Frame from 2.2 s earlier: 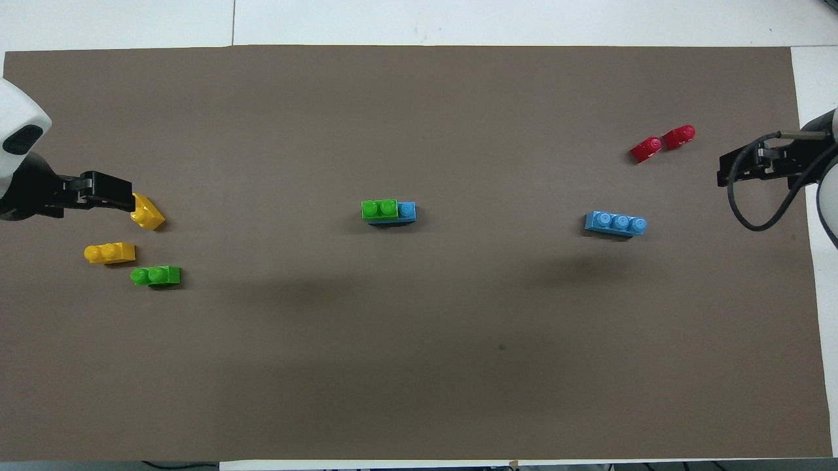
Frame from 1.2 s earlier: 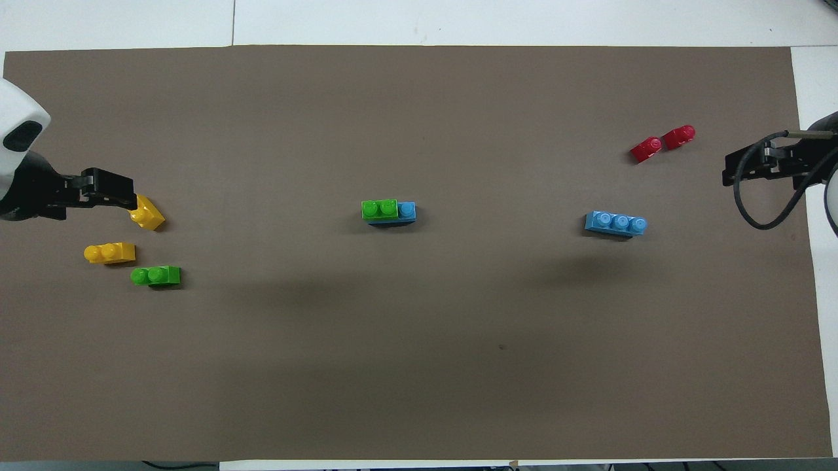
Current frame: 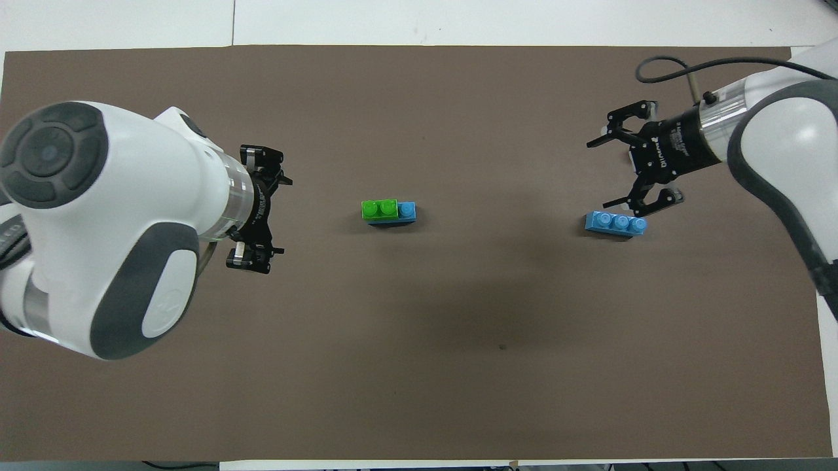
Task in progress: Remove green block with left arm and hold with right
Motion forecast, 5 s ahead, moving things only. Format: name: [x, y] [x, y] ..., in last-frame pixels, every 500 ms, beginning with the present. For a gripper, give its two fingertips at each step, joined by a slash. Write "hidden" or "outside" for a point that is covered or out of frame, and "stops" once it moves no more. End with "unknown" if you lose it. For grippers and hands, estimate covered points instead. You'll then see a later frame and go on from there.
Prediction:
robot's left gripper: [281, 181]/[273, 244] [327, 194]/[329, 252] [347, 194]/[354, 246] [355, 194]/[365, 244] [368, 193]/[377, 240] [369, 192]/[380, 238] [368, 191]/[378, 237] [364, 197]/[373, 242] stops
robot's right gripper: [607, 202]/[592, 147] [529, 217]/[522, 165] [495, 210]/[490, 161] [471, 204]/[468, 155] [440, 200]/[438, 153] [419, 203]/[418, 157] [410, 208]/[409, 163] [408, 216]/[406, 171] [409, 228]/[406, 184] [402, 235]/[398, 191] [393, 237]/[390, 193]

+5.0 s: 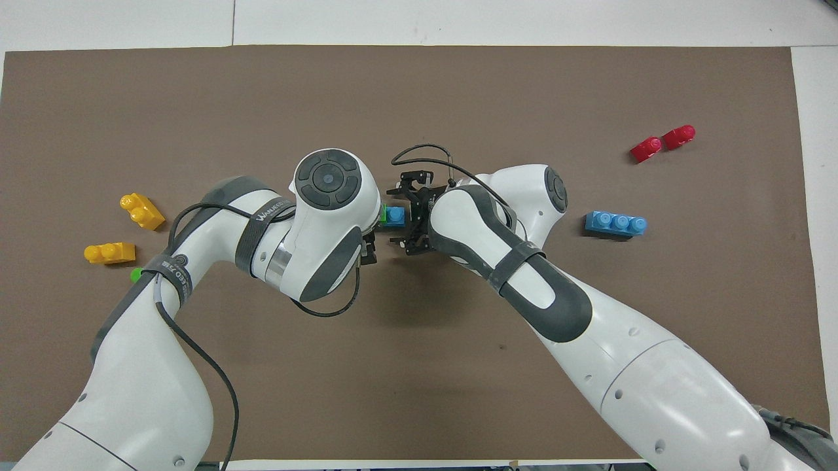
green block: [372, 213] [371, 212] [371, 212] [369, 212] [352, 213] [321, 215] [233, 223] [188, 228] [196, 231] [204, 232] [204, 231]
long blue block: [380, 217] [381, 215] [381, 215] [381, 215] [383, 214] [383, 211] [506, 173] [594, 162] [580, 174] [559, 181] [557, 182]
robot's left gripper: [361, 199]/[368, 245] [359, 199]/[367, 245] [360, 201]/[367, 242] [359, 205]/[361, 222] [348, 201]/[351, 220] [280, 203]/[278, 223] [204, 209]/[197, 228] [185, 216]/[175, 233] [195, 214]/[185, 228] [204, 216]/[192, 228] [212, 215]/[186, 238]
robot's right gripper: [393, 237]/[390, 193] [388, 222]/[387, 204] [388, 222]/[387, 204] [387, 223]/[386, 206] [388, 221]/[387, 203] [402, 210]/[401, 192] [522, 167]/[518, 147] [618, 171]/[614, 151] [583, 183]/[579, 165] [562, 189]/[558, 172] [562, 191]/[559, 174]

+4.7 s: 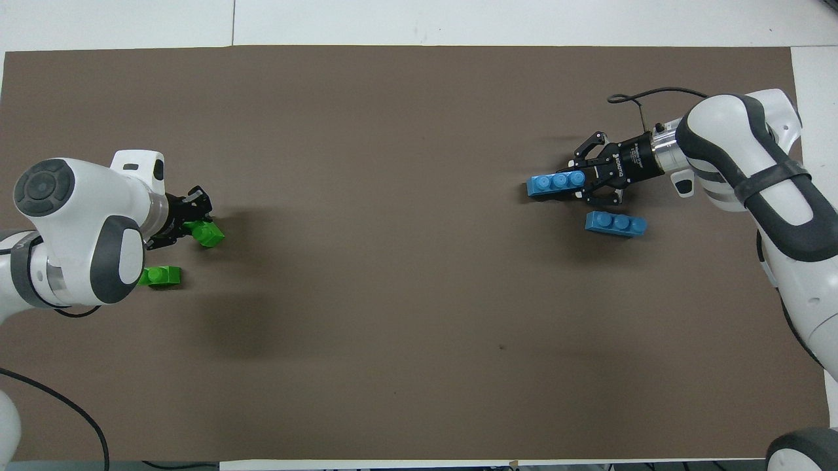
robot's left gripper: [205, 217]/[192, 228] [210, 209]/[174, 240] [174, 184]/[130, 218] [132, 180]/[69, 202] [118, 204]/[47, 214] [119, 215]/[49, 222] [115, 216]/[44, 223] stops
robot's right gripper: [562, 192]/[557, 174] [563, 190]/[559, 174] [562, 190]/[558, 173] [561, 190]/[558, 173] [558, 193]/[554, 168] [558, 196]/[551, 153] [558, 190]/[551, 146] [589, 191]/[579, 142] [645, 186]/[630, 133] [698, 194]/[666, 145] [752, 195]/[697, 166]

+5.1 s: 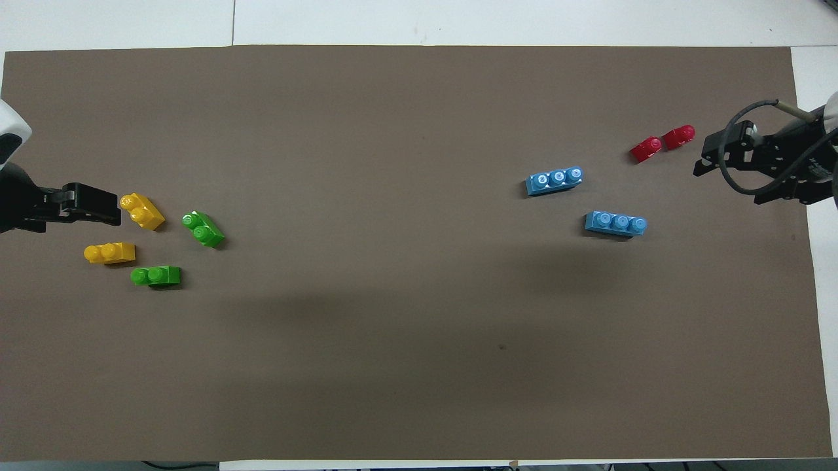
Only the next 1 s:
robot's right gripper: [755, 195]/[699, 169] [751, 202]/[685, 194] [777, 195]/[706, 195]

